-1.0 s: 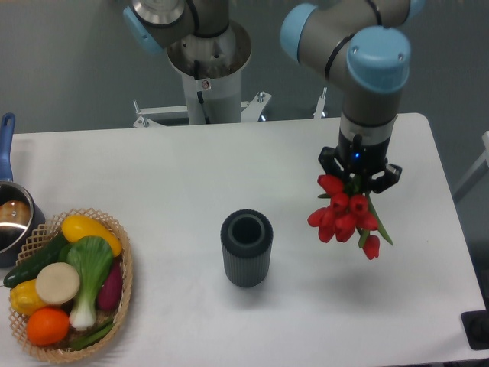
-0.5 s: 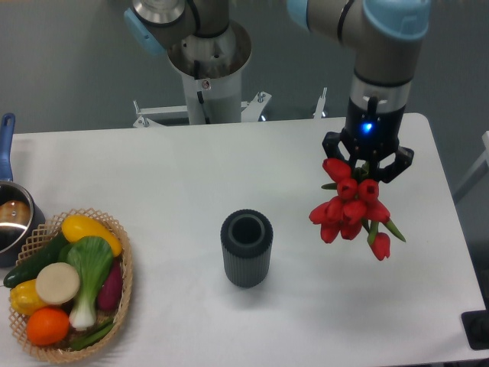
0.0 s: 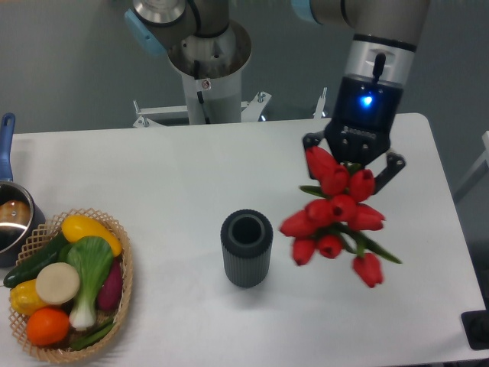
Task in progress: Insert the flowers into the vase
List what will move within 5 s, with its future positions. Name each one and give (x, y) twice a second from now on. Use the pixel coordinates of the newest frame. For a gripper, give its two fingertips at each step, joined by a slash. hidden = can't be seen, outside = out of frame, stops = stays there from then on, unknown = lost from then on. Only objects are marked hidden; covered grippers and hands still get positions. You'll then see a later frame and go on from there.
red tulip bouquet: (338, 213) (274, 191) (290, 173) (298, 161) (278, 170) (262, 183) (258, 203) (258, 209) (252, 221) stops
gripper: (339, 213)/(339, 213) (268, 205)/(268, 205) (281, 178)/(281, 178) (285, 179)/(285, 179) (268, 184)/(266, 183) (257, 199)/(246, 189) (268, 219)/(240, 195) (278, 226)/(238, 193) (278, 234)/(238, 203) (279, 237)/(240, 208) (297, 231)/(257, 204)

